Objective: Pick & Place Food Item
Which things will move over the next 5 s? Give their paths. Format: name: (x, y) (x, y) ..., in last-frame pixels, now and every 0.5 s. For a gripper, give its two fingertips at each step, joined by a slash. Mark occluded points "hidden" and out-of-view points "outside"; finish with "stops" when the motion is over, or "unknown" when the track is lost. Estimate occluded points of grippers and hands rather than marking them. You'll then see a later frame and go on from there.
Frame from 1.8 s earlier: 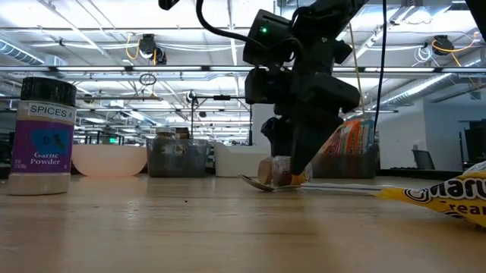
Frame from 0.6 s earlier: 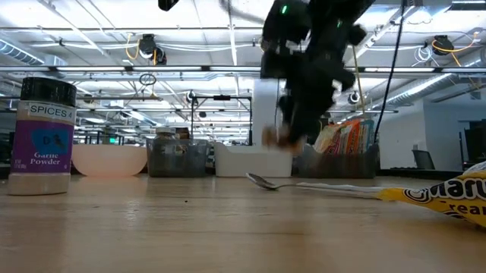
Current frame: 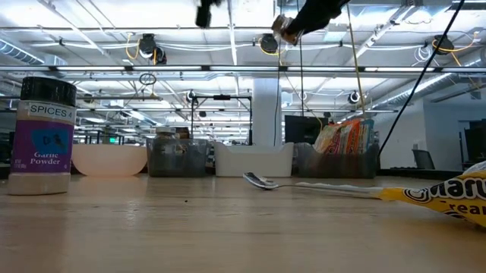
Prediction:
small orange spice jar: (287, 30) (299, 32) (296, 23) (288, 27) (279, 32) (279, 32) (280, 27) (269, 51) (198, 75) (198, 92) (198, 110)
robot's left gripper: outside (289, 20)/outside (283, 35)/(290, 1) (281, 42)/(289, 9) (282, 42)/(290, 9) (282, 38)/(288, 16) (283, 35)/(288, 12) (269, 59)/(276, 38) (198, 81)/(207, 71) (183, 92)/(186, 89) (194, 117)/(193, 116)
robot's right gripper: (287, 34)/(288, 39) (301, 36)/(300, 40) (299, 26)/(297, 33) (284, 38)/(283, 45) (280, 37)/(280, 44) (280, 37)/(280, 44) (281, 36)/(280, 45) (289, 20)/(290, 30) (296, 16)/(301, 29) (282, 39)/(288, 58) (286, 50)/(290, 69)

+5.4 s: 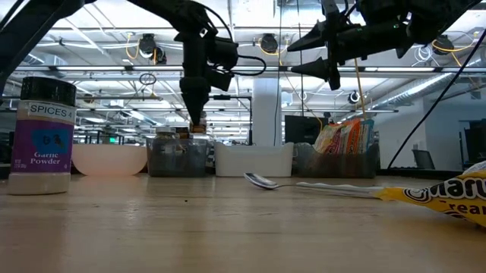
small orange spice jar: (198, 124) (200, 133) (202, 143) (201, 152) (200, 160) stops
robot's left gripper: (196, 125)/(194, 123) (200, 133)/(199, 133) (205, 138)/(204, 139) (205, 148)/(202, 148) (205, 160)/(203, 160) (204, 161)/(203, 162) (203, 150)/(201, 153) (222, 93)/(226, 85) (233, 5)/outside (241, 23)/outside (250, 74)/(262, 35)
robot's right gripper: (287, 50)/(291, 69) (287, 51)/(291, 71) (287, 53)/(291, 72) (288, 57)/(293, 76) (289, 59)/(293, 77) (289, 59)/(293, 78) (289, 59)/(293, 78) (289, 58)/(293, 77) (285, 58)/(291, 78) (276, 52)/(283, 77) (295, 21)/(296, 55)

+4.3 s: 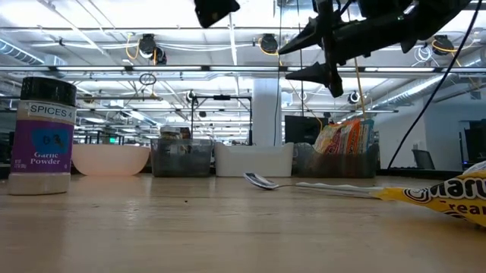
metal spoon with pale handle: (313, 186) (313, 186) (313, 186) (313, 186) (313, 186) (314, 186) (323, 179) (337, 146) (335, 78) (336, 49) (333, 52)
robot's left gripper: (236, 9)/outside (249, 45)/outside (266, 56)/(280, 17) (253, 73)/(272, 38) (232, 145)/(256, 114) (248, 187)/(274, 157) (250, 186)/(263, 173) (276, 147)/(277, 147) (279, 72)/(279, 72) (291, 37)/(291, 37) (290, 38)/(290, 38)
robot's right gripper: (278, 55)/(285, 78) (283, 33)/(287, 65) (329, 15)/(325, 51) (347, 5)/(338, 45) (349, 3)/(340, 44) (351, 9)/(342, 48) (343, 24)/(338, 59) (339, 29)/(335, 62) (312, 38)/(314, 67) (302, 40)/(304, 65) (302, 48)/(302, 52)

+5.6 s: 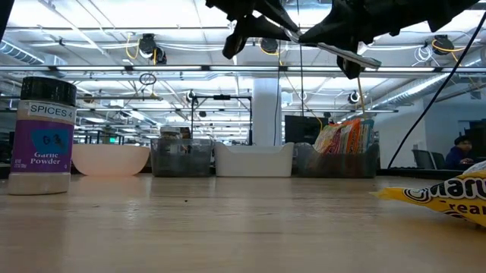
metal spoon with pale handle: (331, 49) (319, 43) (307, 37) (297, 30) (290, 21) (283, 17) (279, 21) (272, 20) (257, 13) (244, 10) (238, 9)
robot's left gripper: (291, 37)/(295, 30) (288, 46)/(297, 26) (299, 21)/outside (284, 22)/(297, 8) (282, 14)/(295, 3) (282, 34)/(294, 21) (289, 35)/(291, 32) (290, 33)/(292, 30) (270, 24)/(270, 21) (249, 24)/(250, 21) (239, 21)/(239, 18)
robot's right gripper: (299, 43)/(299, 43) (301, 38)/(301, 38) (311, 29)/(311, 29) (300, 29)/(300, 29) (294, 20)/(294, 21) (290, 8)/(290, 8) (290, 7)/(290, 7) outside outside/(299, 6) outside/(289, 4) outside/(264, 4)

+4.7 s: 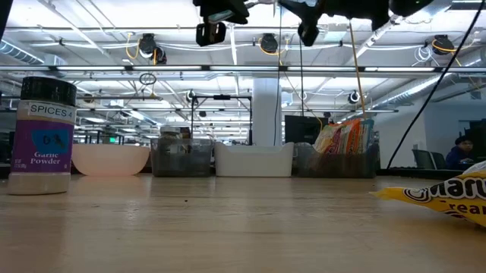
metal spoon with pale handle: (239, 8) (237, 9) (235, 8) (239, 3) (247, 11) (241, 38) (239, 32) (237, 27) stops
robot's left gripper: (244, 20)/(245, 17) (237, 20)/(238, 17) (237, 21)/(237, 17) (248, 20)/(251, 6) (235, 14)/(239, 5) outside (229, 17)/(233, 17) (237, 12)/(241, 12) (232, 17)/(242, 15) (229, 27)/(237, 26) (232, 25)/(237, 24)
robot's right gripper: outside/(279, 0) outside/(262, 7) outside (262, 5)/(262, 5) (268, 17)/(268, 17) (271, 40)/(271, 40) (266, 32)/(266, 32) (266, 31)/(266, 31) (266, 31)/(266, 31) stops

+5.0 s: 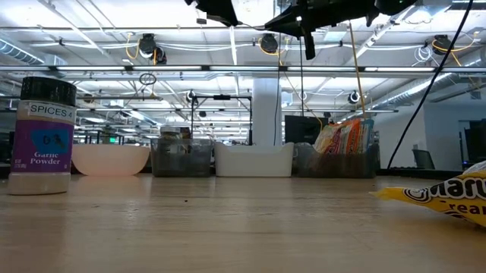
metal spoon with pale handle: (238, 24) (238, 25) (238, 26) (238, 32) (241, 56) (250, 94) (255, 118) (253, 133) (251, 147) (251, 153) hidden
robot's left gripper: (232, 25)/(237, 24) (234, 26)/(235, 26) (235, 28)/(236, 27) (239, 31)/(239, 30) (233, 55)/(234, 54) (252, 100)/(252, 99) (257, 118)/(258, 117) (255, 140)/(256, 139) (252, 153)/(253, 153) (253, 153)/(254, 153) (246, 158)/(247, 158)
robot's right gripper: (266, 27)/(266, 27) (266, 27)/(266, 27) (266, 28)/(266, 28) (268, 19)/(270, 27) (274, 21)/(277, 33) (291, 37)/(294, 49) (327, 41)/(329, 53) (329, 43)/(330, 55) (328, 46)/(329, 57) stops

